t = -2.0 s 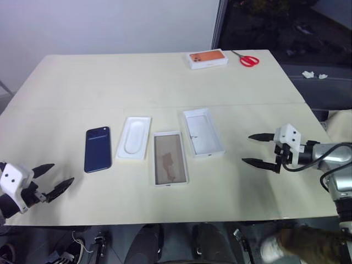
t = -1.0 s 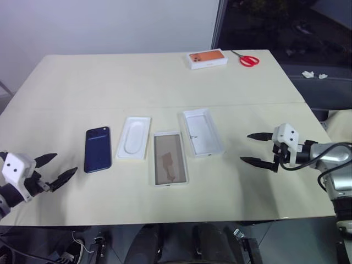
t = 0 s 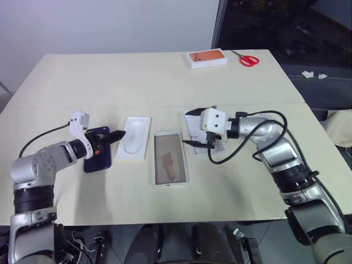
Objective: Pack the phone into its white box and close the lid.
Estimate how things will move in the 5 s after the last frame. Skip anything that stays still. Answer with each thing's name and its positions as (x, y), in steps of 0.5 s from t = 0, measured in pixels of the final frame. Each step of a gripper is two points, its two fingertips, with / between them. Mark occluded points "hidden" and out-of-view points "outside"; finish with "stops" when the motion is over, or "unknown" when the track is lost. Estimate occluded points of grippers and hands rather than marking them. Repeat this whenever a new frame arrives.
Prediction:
white moulded insert tray: (134, 138) (134, 138) (137, 138) (131, 134) (150, 144) (166, 155) (169, 157) (169, 157) (168, 157) stops
left gripper: (125, 131)/(126, 133) (134, 130)/(132, 133) (130, 136)/(127, 140) (124, 132)/(122, 135) (137, 135)/(137, 137) (146, 137)/(149, 138) (121, 130)/(131, 135) (95, 124)/(113, 134) (91, 125)/(109, 135) (87, 127)/(105, 137) (74, 146)/(75, 147)
right gripper: (185, 114)/(181, 141) (185, 118)/(181, 145) (185, 118)/(180, 145) (196, 122)/(191, 147) (205, 127)/(200, 151) (207, 126)/(202, 150) (188, 130)/(183, 149) (164, 145)/(164, 157) (162, 140)/(162, 148) (157, 130)/(159, 133) (120, 135)/(122, 138)

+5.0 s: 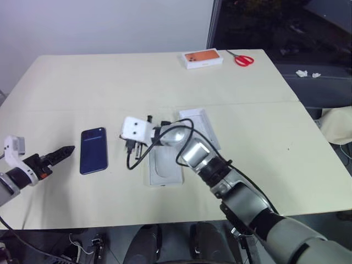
dark blue phone: (95, 151) (95, 151) (107, 149) (114, 145) (113, 147) (114, 146) (112, 148) (107, 147) (108, 146) stops
left gripper: (74, 146)/(75, 147) (86, 146)/(84, 150) (101, 144)/(98, 149) (115, 144)/(111, 149) (115, 149)/(112, 153) (117, 150)/(114, 154) (115, 153)/(113, 156) (110, 149)/(109, 153) (111, 148)/(110, 152) stops
right gripper: (120, 135)/(122, 138) (117, 146)/(117, 151) (119, 146)/(119, 150) (123, 144)/(123, 148) (123, 145)/(123, 149) (124, 145)/(124, 149) (126, 135)/(126, 138) (148, 136)/(148, 141) (165, 161)/(165, 179) (162, 172)/(163, 189) (163, 177)/(165, 187)

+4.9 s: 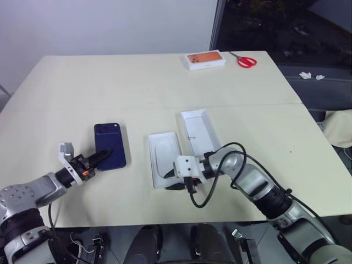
dark blue phone: (110, 147) (111, 147) (108, 145) (102, 140) (96, 134) (108, 135) (127, 137) (147, 139) stops
white moulded insert tray: (166, 159) (162, 157) (153, 145) (150, 144) (147, 143) (147, 142) (147, 142) (147, 142) (147, 142) (147, 142) hidden
white box base: (166, 160) (162, 158) (153, 146) (150, 145) (147, 143) stops
left gripper: (113, 150)/(111, 153) (114, 150)/(112, 154) (111, 148)/(108, 152) (105, 143)/(103, 147) (100, 137)/(98, 141) (111, 138)/(109, 142) (130, 141)/(128, 145) (150, 144)/(147, 148) (149, 139)/(145, 145) (145, 137)/(141, 143) (136, 138)/(133, 143)
right gripper: (163, 177)/(165, 188) (163, 177)/(163, 184) (149, 162)/(148, 169) (145, 150)/(143, 156) (141, 137)/(139, 144) (151, 134)/(151, 135) (169, 127)/(170, 129) (188, 121)/(189, 123) (189, 122)/(190, 124) (186, 124)/(187, 126) (178, 130)/(179, 132)

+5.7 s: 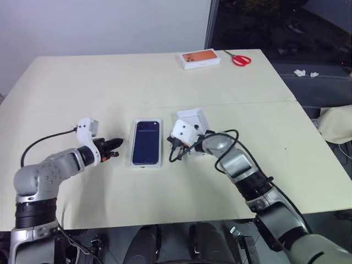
dark blue phone: (146, 142) (150, 142) (170, 141) (185, 142) stops
white box base: (147, 143) (150, 143) (170, 142) (186, 144) stops
white box lid with blue phone picture: (195, 133) (197, 134) (211, 134) (222, 132) (224, 131) (225, 131) (225, 130) (226, 130) (225, 129) (206, 114) (176, 88)
left gripper: (123, 140)/(121, 143) (135, 143)/(133, 146) (156, 142)/(155, 145) (171, 143)/(169, 146) (160, 138)/(161, 141) (145, 133)/(149, 136) (130, 122)/(142, 130) (133, 123)/(145, 132) (137, 125)/(150, 132) (128, 118)/(142, 125) (111, 108)/(125, 115)
right gripper: (167, 138)/(168, 140) (167, 141)/(167, 142) (185, 140)/(186, 142) (200, 140)/(201, 142) (207, 134)/(206, 139) (215, 127)/(210, 135) (219, 124)/(206, 141) (221, 132)/(209, 147) (222, 135)/(211, 147) (203, 122)/(201, 128) (173, 96)/(177, 101)

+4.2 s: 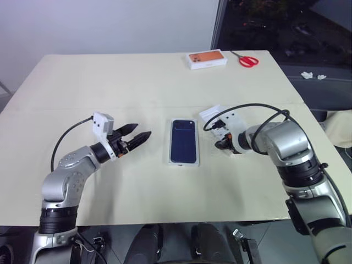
white box lid with blue phone picture: (224, 129) (194, 104) (169, 85) (149, 108) (150, 139) (156, 134) (163, 136) (170, 138) (175, 140) (179, 140) (184, 140)
left gripper: (139, 124)/(152, 131) (121, 114)/(135, 121) (102, 103)/(116, 109) (112, 111)/(125, 117) (125, 120)/(133, 125) (143, 133)/(145, 134) (142, 133)/(144, 134) (142, 133)/(143, 134) (144, 136)/(145, 137) (158, 138)/(159, 140) (168, 138)/(169, 139)
right gripper: (221, 138)/(215, 145) (191, 112)/(191, 117) (165, 89)/(171, 95) (147, 115)/(153, 120) (146, 140)/(152, 145) (152, 134)/(157, 140) (168, 130)/(172, 134) (184, 126)/(187, 129) (197, 124)/(199, 126) (198, 129)/(199, 130) (200, 130)/(201, 131)

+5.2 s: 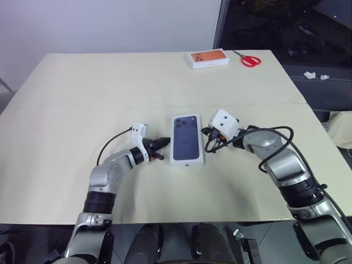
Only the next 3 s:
white box lid with blue phone picture: (186, 140) (190, 135) (191, 137) (193, 139) (194, 139) (190, 143) (190, 142)
left gripper: (170, 138)/(171, 140) (172, 134)/(173, 136) (174, 134)/(174, 136) (175, 137)/(175, 139) (169, 114)/(171, 116) (179, 133)/(180, 135) (169, 148)/(171, 150)
right gripper: (201, 130)/(202, 131) (201, 120)/(202, 122) (206, 133)/(207, 135) (206, 133)/(207, 135) (205, 106)/(206, 108) (197, 136)/(199, 138) (199, 157)/(200, 159)

